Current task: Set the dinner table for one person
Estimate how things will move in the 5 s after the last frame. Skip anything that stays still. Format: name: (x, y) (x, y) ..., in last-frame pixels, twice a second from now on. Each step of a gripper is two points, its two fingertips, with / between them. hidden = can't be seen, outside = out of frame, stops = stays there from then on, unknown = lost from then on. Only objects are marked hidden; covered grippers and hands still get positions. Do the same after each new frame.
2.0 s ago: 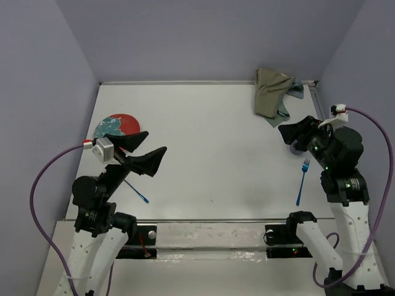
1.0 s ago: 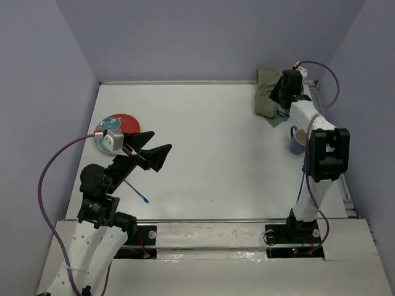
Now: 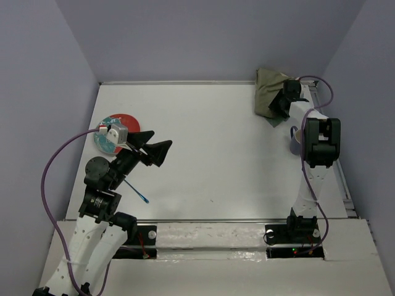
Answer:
green patchwork placemat: (275, 96) (273, 96) (273, 96) (274, 96) (238, 89) (221, 119) (219, 145) (219, 151) (220, 151) (220, 149) (203, 146)
robot's left gripper: (154, 131)/(171, 140) (155, 131)/(172, 140) (155, 131)/(172, 140) (156, 131)/(172, 139) (156, 131)/(171, 135) (159, 148)/(170, 146) (177, 178)/(187, 176) (183, 182)/(193, 181) (191, 178)/(198, 178) (190, 175)/(190, 175) (153, 123)/(153, 123)
robot's right gripper: (271, 108)/(278, 112) (266, 109)/(273, 115) (269, 115)/(269, 115) (272, 97)/(272, 97) (228, 36)/(228, 36) (257, 89)/(257, 89) (260, 123)/(260, 123) (260, 124)/(260, 124) (258, 126)/(258, 126) (260, 125)/(260, 125) (282, 114)/(282, 114)

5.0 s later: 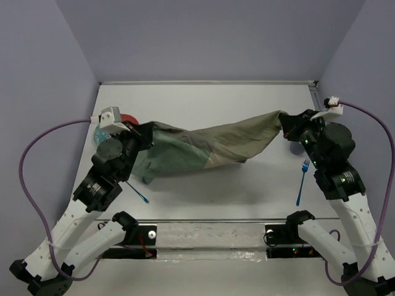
green patchwork placemat: (202, 146) (224, 137) (209, 70) (203, 114) (208, 131) (210, 141) (210, 145) stops
robot's left gripper: (153, 123)/(153, 123) (148, 93)/(148, 93) (126, 45)/(126, 45) (139, 131)/(139, 131) (145, 155)/(145, 155) (145, 157)/(145, 157) (139, 165)/(151, 155) (137, 148)/(152, 140) (114, 137)/(129, 125) (97, 151)/(106, 135) (94, 150)/(101, 137)
robot's right gripper: (282, 114)/(282, 114) (282, 103)/(282, 103) (292, 48)/(292, 48) (264, 130)/(264, 130) (264, 156)/(264, 156) (270, 166)/(270, 166) (268, 160)/(278, 167) (239, 165)/(239, 165) (183, 169)/(183, 169) (180, 175)/(184, 174) (175, 171)/(182, 167)

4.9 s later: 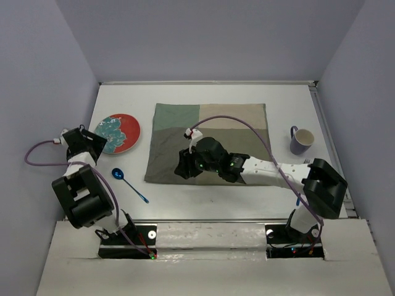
red and teal plate: (117, 133) (117, 133) (121, 128) (125, 126) (133, 111) (173, 116) (207, 140) (212, 145) stops
robot's left gripper: (97, 154)/(104, 140) (97, 152)/(104, 140) (103, 144)/(105, 138) (108, 136)/(108, 136) (105, 122)/(105, 122) (162, 118)/(162, 118) (188, 139)/(188, 139) (192, 142)/(192, 142) (193, 140)/(193, 140) (186, 138)/(196, 130) (167, 115)/(179, 114)
robot's right gripper: (175, 172)/(181, 168) (177, 172)/(183, 168) (178, 172)/(184, 168) (180, 170)/(186, 166) (194, 156)/(202, 153) (226, 137)/(234, 135) (239, 138)/(248, 138) (239, 140)/(248, 139) (239, 144)/(247, 143) (243, 142)/(252, 142) (276, 136)/(285, 139)

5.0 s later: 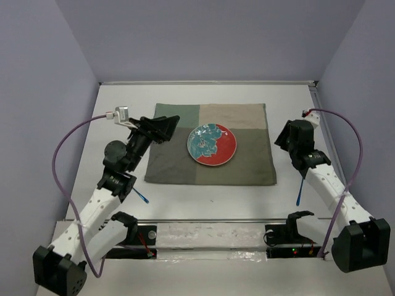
purple mug: hidden (301, 141) (301, 141) (295, 132) (264, 109) (255, 107) stops
robot's left gripper: (165, 116)/(178, 116) (151, 130)/(170, 138) (155, 137)/(174, 147) (155, 137)/(174, 147) (155, 137)/(174, 146) (155, 136)/(174, 145) (154, 136)/(173, 145) (145, 135)/(166, 142) (110, 141)/(131, 135) (81, 152)/(101, 138) (78, 151)/(98, 135)
robot's right gripper: (280, 136)/(288, 140) (293, 129)/(301, 133) (294, 133)/(296, 135) (291, 125)/(291, 125) (256, 98)/(256, 98) (249, 101)/(249, 101) (243, 102)/(255, 102) (237, 99)/(251, 99) (177, 152)/(187, 147) (134, 177)/(139, 170) (121, 189)/(125, 181)

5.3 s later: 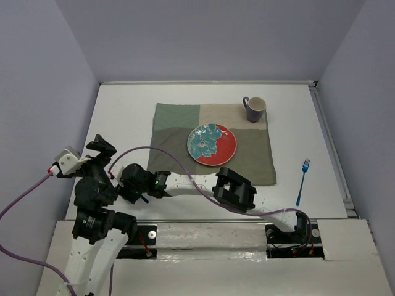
blue spoon: (128, 184) (130, 183) (130, 183) (129, 183) (129, 184) (139, 160) (191, 143) (240, 138) (246, 142) stops
robot's right gripper: (124, 198)/(128, 189) (126, 194)/(130, 187) (124, 187)/(127, 180) (127, 190)/(131, 184) (130, 185)/(130, 185) (140, 165)/(140, 165) (195, 131)/(195, 131) (242, 137)/(242, 137) (246, 143)/(246, 143) (247, 142)/(247, 142) (245, 142)/(252, 142)

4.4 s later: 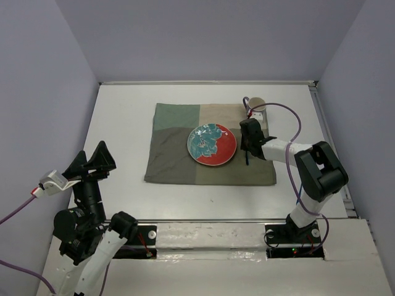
blue fork: (302, 181) (302, 181) (302, 181) (302, 181) (303, 181) (304, 181) (304, 181) (302, 179) (300, 174) (297, 168) (298, 157)
robot's left gripper: (82, 150)/(101, 140) (82, 150)/(101, 140) (86, 149)/(105, 141) (93, 149)/(112, 142) stops
robot's right gripper: (247, 143)/(247, 143) (244, 142)/(251, 143) (280, 130)/(286, 134) (311, 162)/(318, 169) (298, 172)/(304, 178) (299, 175)/(302, 177) (303, 171)/(309, 176) (302, 174)/(304, 176) (303, 171)/(303, 171) (301, 164)/(301, 164) (305, 151)/(305, 151)

